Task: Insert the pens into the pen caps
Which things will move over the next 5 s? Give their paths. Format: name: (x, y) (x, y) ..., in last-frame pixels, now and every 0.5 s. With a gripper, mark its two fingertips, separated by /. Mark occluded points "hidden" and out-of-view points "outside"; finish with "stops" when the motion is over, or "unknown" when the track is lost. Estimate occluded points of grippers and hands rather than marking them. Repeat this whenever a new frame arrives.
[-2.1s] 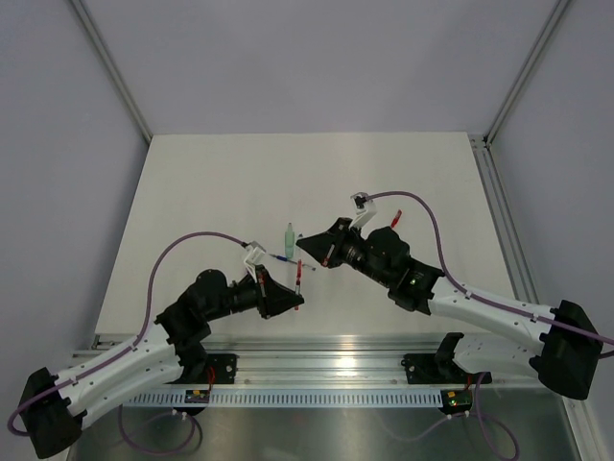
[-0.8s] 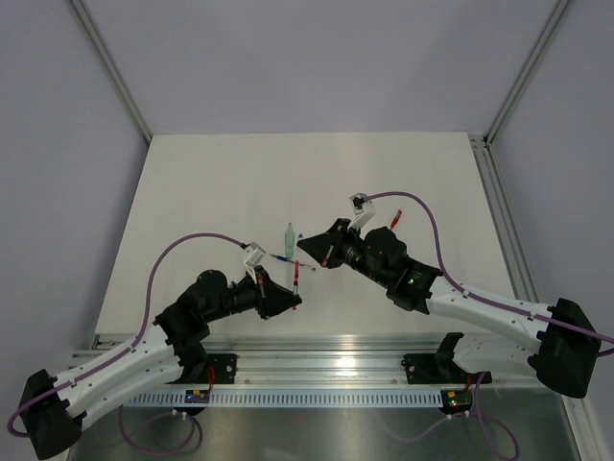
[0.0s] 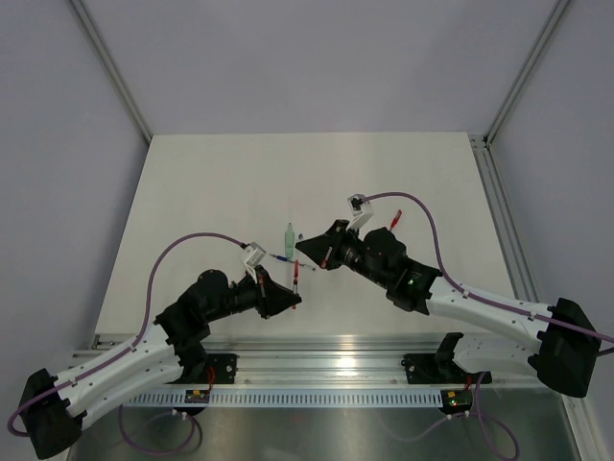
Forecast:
red gel pen: (296, 283) (296, 285) (297, 282) (291, 281) (279, 273) (274, 254) (272, 259) (274, 263) (276, 265) (279, 271) (271, 290)
clear pen cap: (296, 247) (297, 253) (299, 254) (294, 253) (281, 244) (269, 225) (263, 230) hidden hidden hidden hidden
robot's left gripper: (299, 296)/(300, 297) (299, 297)/(300, 298) (300, 295)/(301, 296) (293, 299)/(294, 300) (282, 299)/(283, 300) (287, 258)/(288, 260) (281, 274)/(282, 275) (282, 276)/(283, 277) (284, 276)/(285, 277) (284, 281)/(285, 282) (271, 304)/(273, 305)
robot's right gripper: (299, 244)/(299, 244) (300, 251)/(300, 251) (301, 252)/(301, 252) (295, 260)/(295, 260) (284, 262)/(284, 262) (290, 305)/(290, 305) (299, 275)/(311, 268) (267, 224)/(283, 217) (261, 233)/(270, 228) (271, 239)/(271, 239) (269, 263)/(269, 263)

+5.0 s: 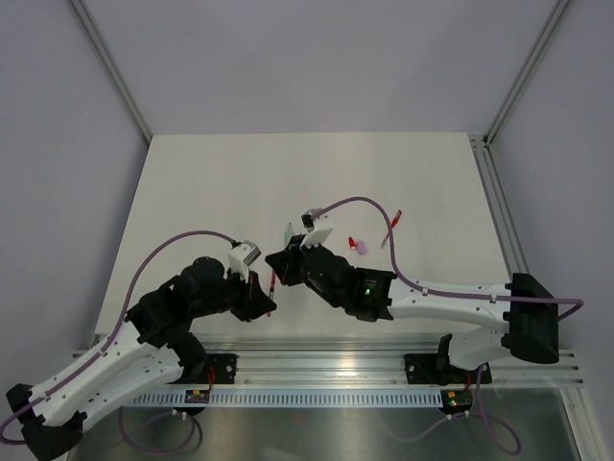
red gel pen: (272, 290) (271, 285) (302, 260) (345, 239) (380, 223) (377, 229) stops
white marker with red tip: hidden hidden (264, 288) (264, 288) (264, 288) (264, 288) (264, 288) (264, 288) (264, 288) (271, 287) (278, 264)
robot's left gripper: (274, 300)/(275, 301) (270, 300)/(272, 300) (268, 274)/(279, 284) (241, 269)/(264, 286) (232, 268)/(256, 285) (230, 266)/(256, 282) (215, 258)/(245, 268) (181, 260)/(214, 258) (175, 262)/(208, 259) (180, 261)/(210, 259) (253, 271)/(266, 275)
robot's right gripper: (271, 260)/(271, 260) (270, 256)/(270, 256) (306, 202)/(306, 202) (385, 194)/(385, 194) (386, 204)/(386, 204) (383, 209)/(389, 211) (341, 207)/(350, 207) (269, 276)/(276, 272) (260, 286)/(266, 283) (266, 282)/(266, 282) (277, 250)/(277, 250)

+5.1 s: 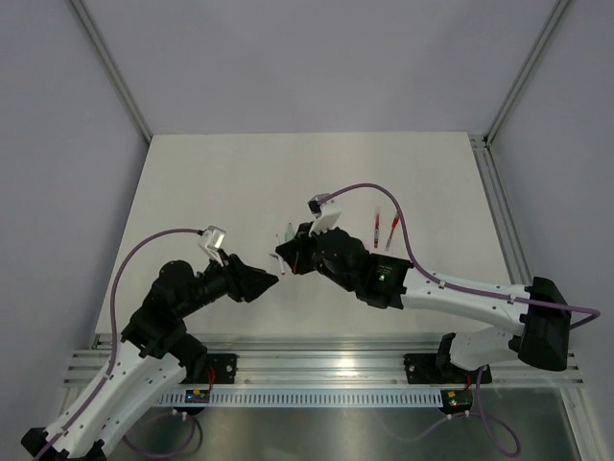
white marker with red tip: (280, 255) (281, 260) (279, 258) (265, 255) (239, 253) (233, 257) stops
robot's left gripper: (266, 272)/(277, 276) (279, 268)/(285, 271) (284, 269)/(286, 270) (279, 273)/(279, 273) (241, 264)/(242, 264) stops
robot's right gripper: (279, 247)/(279, 247) (281, 254)/(281, 254) (279, 251)/(279, 251) (275, 258)/(285, 256) (337, 241)/(337, 241) (350, 236)/(358, 236) (348, 235)/(355, 234) (334, 245)/(342, 244) (325, 263)/(337, 261) (327, 251)/(348, 254) (330, 245)/(347, 248)

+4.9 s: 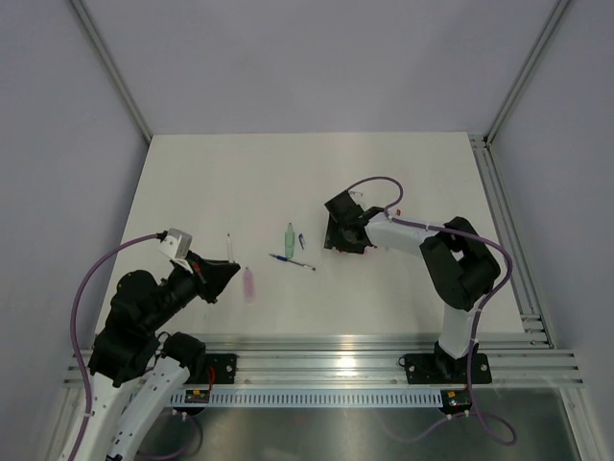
white marker with red tip: (230, 254) (230, 254) (231, 254) (239, 256) (252, 258) stops
red marker cap: hidden (340, 246) (340, 246) (327, 239) (292, 227) (275, 228) (257, 228) (253, 232) stops
robot's left gripper: (237, 263)/(237, 263) (237, 263)/(237, 263) (238, 264)/(238, 264) (243, 265)/(243, 265) (257, 271)/(257, 271) stops
robot's right gripper: (331, 246)/(348, 249) (336, 243)/(344, 244) (339, 242)/(343, 242) (341, 236)/(343, 236) (283, 227)/(284, 226) (262, 226)/(263, 226) (255, 221)/(257, 221) stops

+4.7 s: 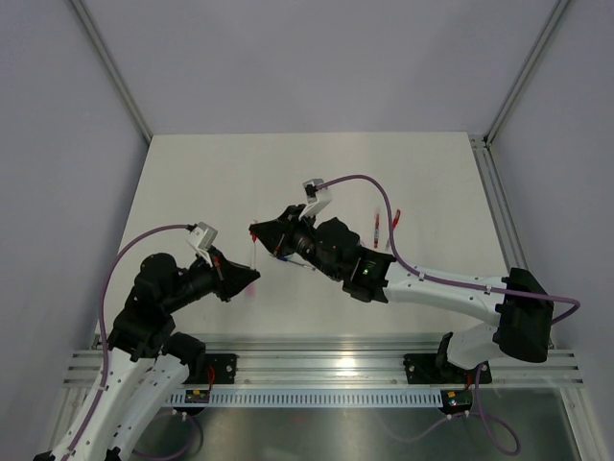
white marker with red tip: (253, 258) (254, 258) (254, 262) (255, 262) (256, 261) (260, 263) (258, 268) (255, 239) (255, 238) (258, 250) (260, 247)
red marker cap: (253, 232) (253, 231) (255, 237) (256, 239) (257, 240) (262, 242) (258, 248) (255, 216) (256, 216) (258, 230) (260, 227)
robot's left gripper: (258, 271)/(258, 271) (258, 272)/(259, 272) (258, 275)/(258, 275) (257, 275)/(258, 275) (261, 272)/(261, 272) (266, 273)/(266, 274) (261, 290)/(262, 290) (261, 224)/(261, 225) (258, 254)/(258, 255) (261, 263)/(262, 264) (262, 266)/(262, 266)
robot's right gripper: (253, 226)/(255, 225) (253, 225)/(255, 225) (254, 230)/(256, 230) (255, 233)/(256, 233) (257, 235)/(259, 235) (263, 239)/(264, 239) (256, 259)/(258, 258) (275, 336)/(275, 336) (284, 288)/(292, 284) (260, 254)/(272, 247) (256, 245)/(259, 243)

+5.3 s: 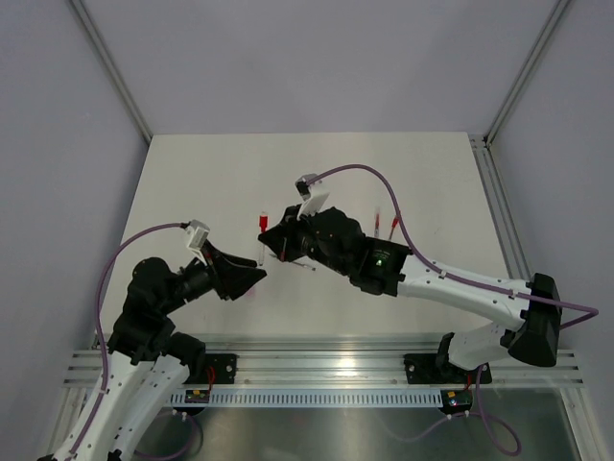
white marker with red tip: (262, 244) (343, 230) (379, 230) (384, 233) stops
red marker cap: (263, 222) (346, 211) hidden hidden hidden hidden (390, 221) stops
blue pen: (293, 262) (293, 262) (293, 262) (293, 262) (293, 262) (293, 262) (293, 262) (285, 258) (278, 253) (273, 247) (267, 244)
robot's left gripper: (257, 262)/(265, 269) (241, 264)/(262, 278) (241, 265)/(262, 281) (240, 265)/(262, 283) (240, 265)/(261, 282) (233, 260)/(257, 270) (226, 256)/(252, 264) (218, 258)/(246, 260) (228, 257)/(246, 259) (257, 263)/(263, 264) (264, 264)/(269, 264)
robot's right gripper: (263, 235)/(263, 235) (346, 216)/(346, 216) (387, 227)/(387, 227) (387, 226)/(387, 226) (383, 220)/(389, 222) (310, 259)/(321, 253) (297, 265)/(304, 259) (290, 273)/(291, 272) (280, 258)/(280, 258) (276, 255)/(276, 255) (268, 251)/(268, 251)

